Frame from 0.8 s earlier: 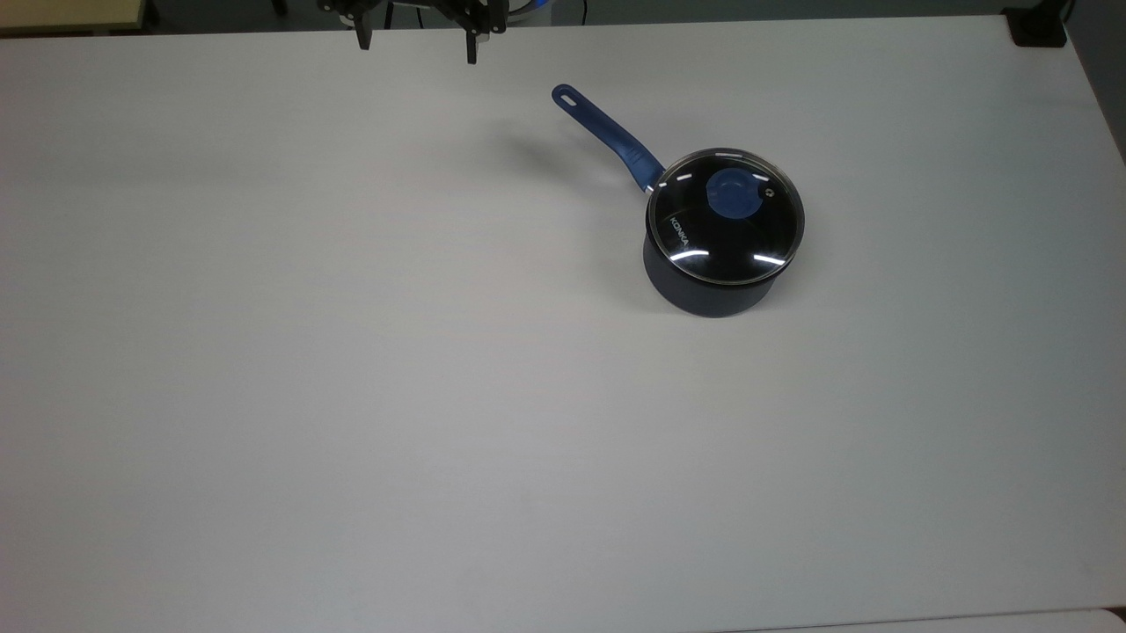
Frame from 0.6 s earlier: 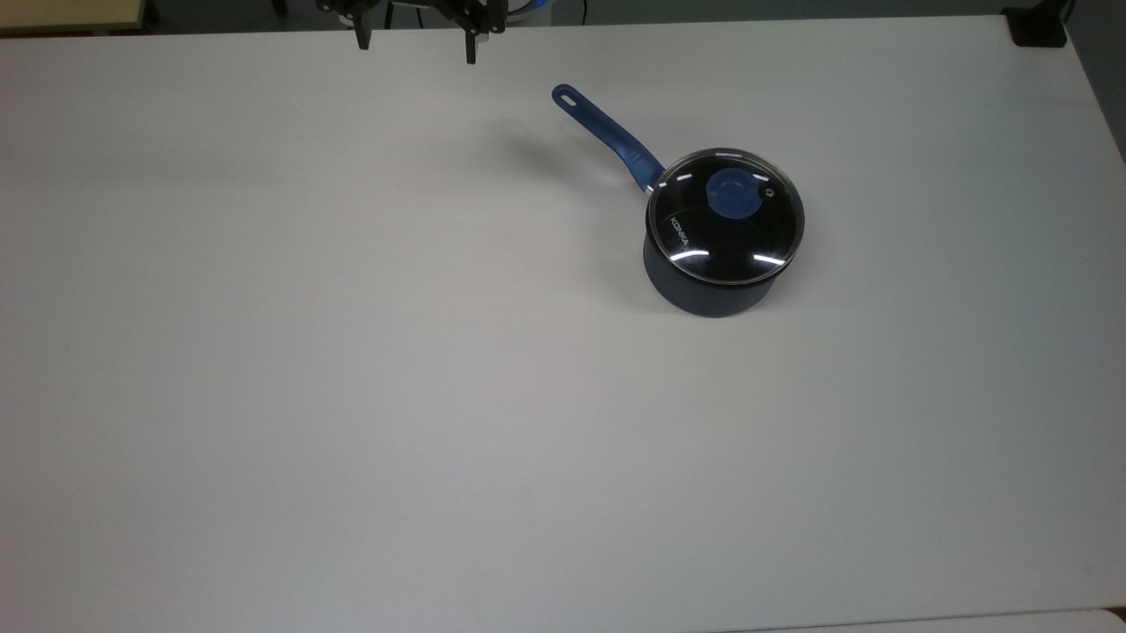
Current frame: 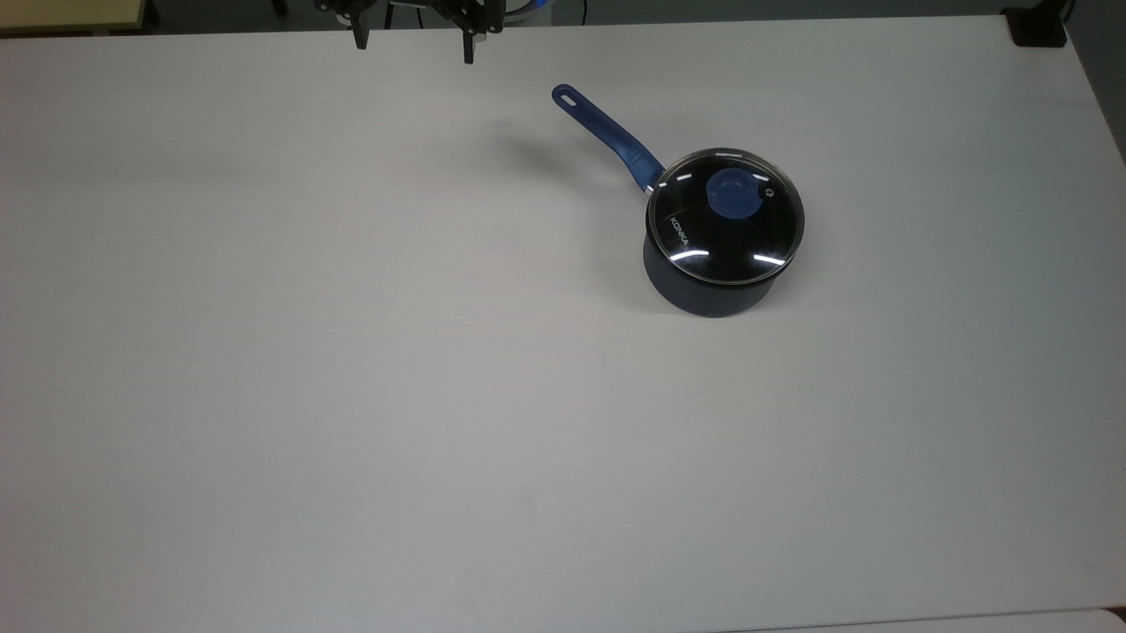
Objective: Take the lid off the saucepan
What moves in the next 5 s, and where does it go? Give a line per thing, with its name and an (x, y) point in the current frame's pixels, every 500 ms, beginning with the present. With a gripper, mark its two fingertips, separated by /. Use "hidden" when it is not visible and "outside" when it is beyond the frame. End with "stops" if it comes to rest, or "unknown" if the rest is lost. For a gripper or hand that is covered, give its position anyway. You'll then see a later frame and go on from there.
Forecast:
glass lid with blue knob: (725, 215) (725, 215) (725, 215) (725, 215) (725, 215) (728, 216) (733, 216) (694, 220) (568, 238) (508, 249) (477, 262)
robot gripper: (361, 47)/(468, 62) (383, 49)/(492, 62) (493, 74)/(596, 72) (622, 123)/(715, 106) (666, 171)/(757, 167) (699, 196)/(766, 195) (711, 199)/(765, 197) (669, 202)/(725, 196) (540, 220)/(598, 211) (479, 234)/(537, 225) (447, 249)/(504, 241)

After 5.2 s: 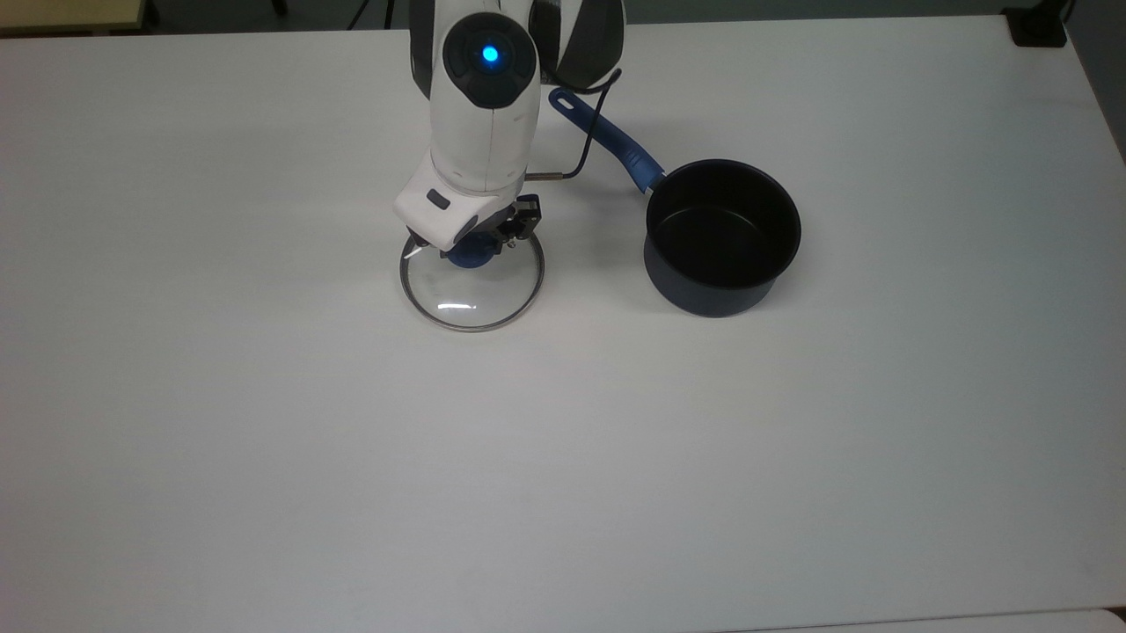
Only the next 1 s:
robot gripper: (442, 255)/(498, 248) (421, 240)/(503, 241) (406, 109)/(506, 118)

